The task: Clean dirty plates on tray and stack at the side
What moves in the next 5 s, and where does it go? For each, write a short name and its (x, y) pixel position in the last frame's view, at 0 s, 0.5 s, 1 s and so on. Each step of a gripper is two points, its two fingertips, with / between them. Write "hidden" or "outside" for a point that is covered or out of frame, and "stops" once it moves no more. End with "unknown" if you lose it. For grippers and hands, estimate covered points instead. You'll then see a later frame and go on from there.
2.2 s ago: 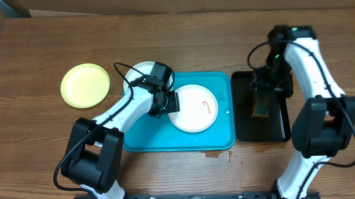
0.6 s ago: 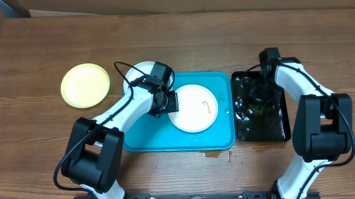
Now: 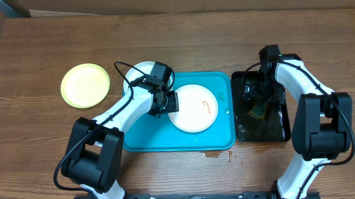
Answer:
green and yellow sponge: (260, 108) (257, 105) (257, 104) (259, 104) (257, 105) (260, 110) (259, 109) (246, 107) (224, 104) (215, 104) (207, 105)
robot's left gripper: (163, 109)/(176, 107) (163, 109)/(176, 107) (163, 109)/(175, 107) (169, 113)/(172, 112) (170, 109)/(174, 109) (164, 115)/(171, 113) (167, 113)/(167, 113) stops
robot's right gripper: (248, 99)/(272, 103) (253, 95)/(263, 97) (246, 94)/(259, 97) (255, 95)/(256, 95) (254, 96)/(254, 96) (257, 99)/(257, 99) (257, 100)/(257, 100) (252, 98)/(252, 98) (213, 96)/(213, 96) (201, 97)/(202, 97) (197, 100)/(211, 96)

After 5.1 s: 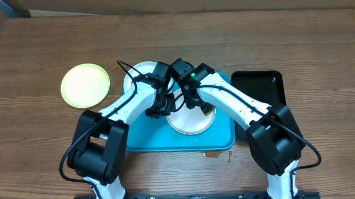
green and yellow sponge: (205, 105) (206, 104) (206, 101) (207, 103) (206, 104) (203, 106) (195, 101) (216, 90) (256, 89) (258, 98) (258, 97)
robot's left gripper: (165, 113)/(167, 113) (165, 113)/(168, 113) (166, 113)/(168, 113) (166, 113)/(168, 113) (166, 113)/(168, 113) (167, 112)/(167, 112) (167, 112)/(167, 112) (167, 112)/(168, 112) (164, 113)/(171, 112) (164, 114)/(174, 112) (171, 115)/(177, 114)
robot's right gripper: (197, 101)/(210, 97) (198, 100)/(209, 99) (211, 85)/(224, 87) (205, 98)/(215, 98) (210, 103)/(210, 103) (205, 107)/(206, 107) (194, 109)/(194, 109) (214, 90)/(214, 90) (261, 89)/(261, 89) (253, 90)/(273, 97) (282, 72)/(306, 86)

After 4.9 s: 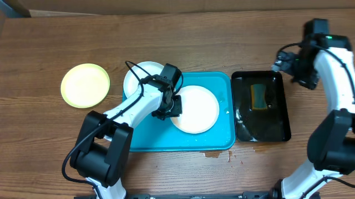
pale pink plate: (195, 109) (197, 109) (199, 109) (199, 107) (200, 93) (217, 82) (240, 88) (258, 94) (260, 93) (261, 92) (258, 89)
robot's left gripper: (169, 114)/(176, 113) (171, 109)/(181, 108) (173, 107)/(175, 107) (173, 108)/(173, 108) (176, 90)/(176, 90) (190, 77)/(190, 77) (219, 82)/(219, 82) (239, 83)/(239, 83) (251, 82)/(251, 82) (252, 78)/(252, 78) (252, 74)/(252, 75)
robot's right gripper: (275, 71)/(300, 84) (285, 72)/(310, 86) stops

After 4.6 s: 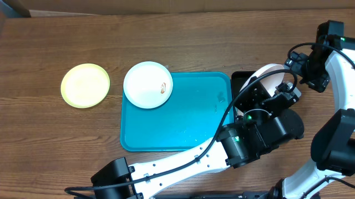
pale pink plate: (261, 92) (258, 89) (252, 87) (230, 90) (200, 96) (198, 98) (199, 99) (201, 102) (203, 105) (165, 78) (101, 66)
robot's left gripper: (252, 78)/(252, 78) (252, 72)/(252, 72) (248, 74)/(248, 74) (214, 62)/(214, 62) (135, 59)/(138, 58) (159, 84)/(172, 81) (172, 106)/(180, 103) (173, 108)/(179, 105) (179, 112)/(179, 112) (158, 79)/(158, 79) (79, 86)/(79, 86)

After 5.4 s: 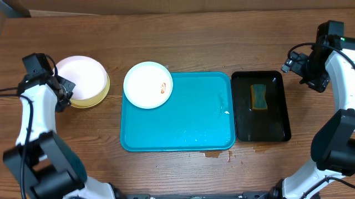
pale pink plate: (80, 78) (84, 83) stops
white plate with sauce stain: (148, 85) (148, 85) (148, 85) (148, 85) (148, 85) (148, 85) (157, 93) (171, 107) (176, 109) (176, 109) (176, 105)
robot's left gripper: (66, 97)/(66, 97) (78, 103)/(90, 85) (120, 96)/(134, 84) (129, 100)/(148, 92) (123, 98)/(135, 92) (127, 103)/(134, 99) (130, 105)/(132, 104) (146, 116)/(147, 116) (152, 120)/(166, 118) (145, 104)/(160, 103) (152, 104)/(152, 104)

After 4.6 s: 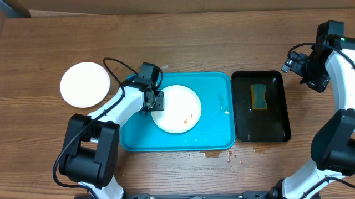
green and yellow sponge: (258, 97) (258, 97) (258, 97) (259, 98) (259, 99) (259, 100) (259, 101) (259, 101) (258, 103) (255, 105) (252, 106)
robot's left gripper: (146, 105)/(159, 104) (152, 105)/(152, 105) (146, 106)/(155, 105) (147, 106)/(155, 105) (145, 106)/(157, 104) (144, 101)/(161, 99) (143, 100)/(162, 99) (143, 100)/(163, 98) (147, 101)/(157, 101) (153, 110)/(157, 110) (150, 105)/(158, 104)
robot's right gripper: (285, 72)/(310, 86) (285, 72)/(310, 86) (273, 79)/(294, 92) (249, 99)/(274, 107) (259, 108)/(259, 108) (248, 97)/(268, 103) (249, 91)/(267, 96) (248, 89)/(267, 95) (252, 98)/(265, 102) (249, 105)/(252, 106) (246, 105)/(254, 107)

